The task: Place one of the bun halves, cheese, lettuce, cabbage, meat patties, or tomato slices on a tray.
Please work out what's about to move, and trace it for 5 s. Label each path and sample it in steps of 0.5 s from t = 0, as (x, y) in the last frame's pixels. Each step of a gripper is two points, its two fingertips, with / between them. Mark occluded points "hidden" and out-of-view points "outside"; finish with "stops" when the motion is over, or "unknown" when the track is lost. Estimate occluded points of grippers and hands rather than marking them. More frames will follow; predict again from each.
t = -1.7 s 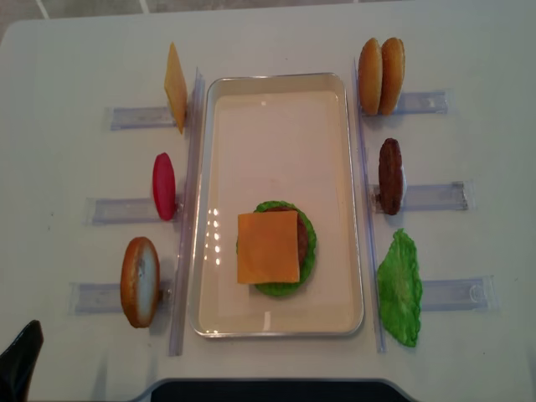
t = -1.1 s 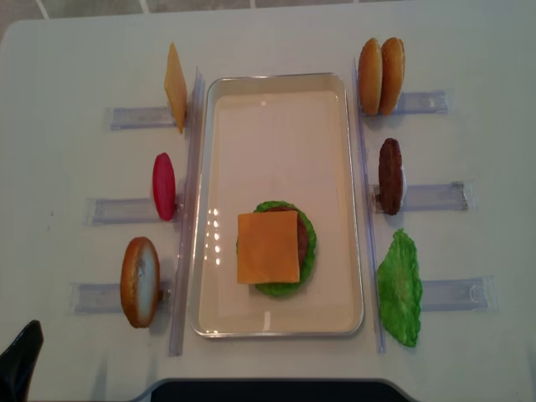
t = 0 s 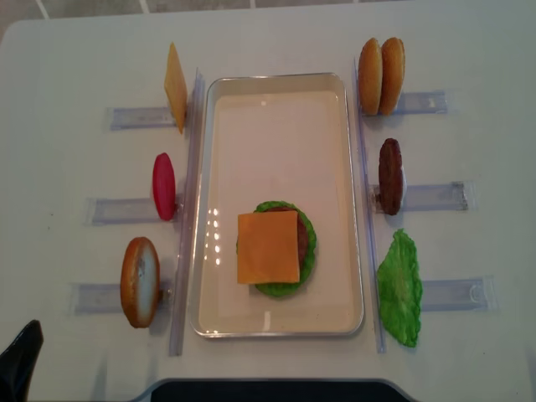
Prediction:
right gripper: outside outside outside outside outside (519, 106)/(534, 99) (506, 97)/(532, 89) (481, 80)/(524, 71) (457, 63)/(517, 54) (449, 66)/(504, 56) (439, 68)/(491, 58)

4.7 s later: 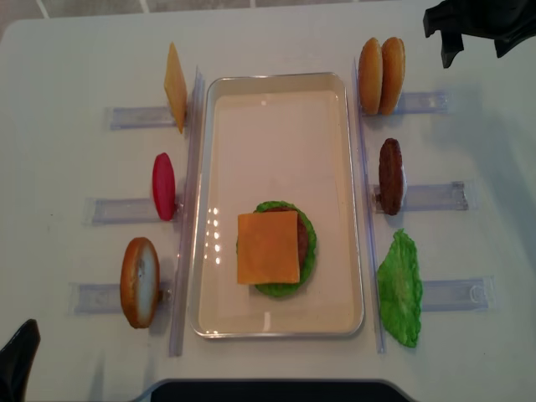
right gripper: (445, 67)/(498, 57) (434, 68)/(486, 58) (423, 69)/(474, 60) (394, 66)/(444, 55) (358, 61)/(408, 47) (354, 67)/(402, 56) (347, 67)/(395, 56) (342, 73)/(389, 63) (341, 75)/(387, 65) (340, 81)/(385, 72) (345, 81)/(384, 73)

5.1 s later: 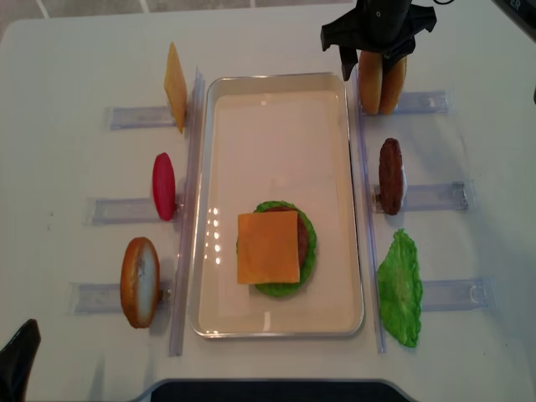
sesame top bun: (371, 76) (371, 76) (372, 72) (374, 68) (380, 42) (387, 20) (396, 7) (415, 9) (453, 52) (477, 104) (488, 147)
right gripper: (346, 80)/(384, 74) (363, 73)/(384, 68) (364, 68)/(385, 62) (366, 63)/(386, 56) (371, 36)/(392, 30) (377, 12)/(398, 7) outside outside (446, 48)/(466, 42) (470, 106)/(493, 104) (481, 150)/(506, 152)

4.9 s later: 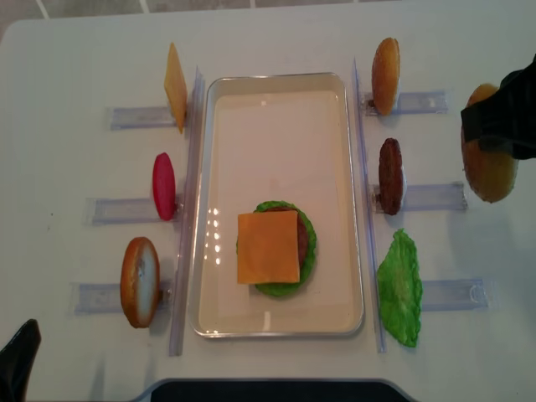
sesame top bun: (489, 142) (485, 171) (430, 198) (402, 184) (373, 170) (332, 175) (284, 199) (273, 212) (265, 224) (257, 229) (258, 236)
right gripper: (482, 146)/(507, 147) (476, 172)/(502, 176) (425, 192)/(455, 198) (402, 173)/(431, 181) (378, 154)/(408, 165) (338, 156)/(366, 167) (288, 181)/(314, 188) (274, 195)/(300, 201) (268, 205)/(292, 212) (260, 211)/(284, 218) (260, 217)/(284, 223)

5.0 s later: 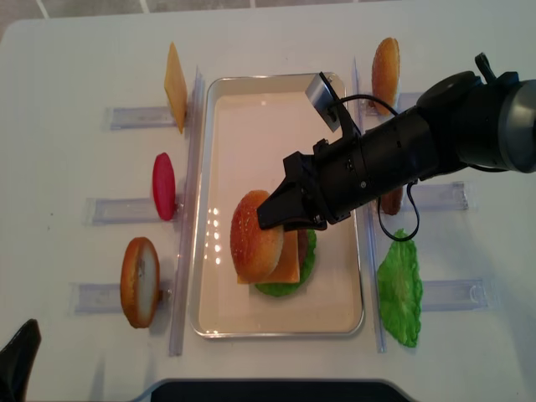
sesame top bun: (257, 236) (267, 231) (267, 238) (265, 240) (265, 240) (267, 244) (271, 245) stops
right gripper: (259, 218)/(283, 224) (269, 212)/(292, 218) (269, 218)/(292, 225) (268, 221)/(291, 228) (268, 221)/(291, 228) (262, 219)/(297, 231) (264, 221)/(303, 234) (265, 217)/(305, 228) (272, 202)/(310, 206) (302, 165)/(347, 158) (339, 96)/(391, 79)

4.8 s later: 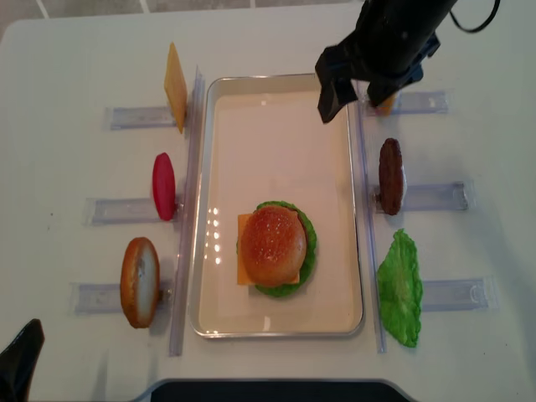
right gripper: (323, 120)/(373, 106) (361, 63)/(417, 41) outside outside outside outside outside outside outside outside outside

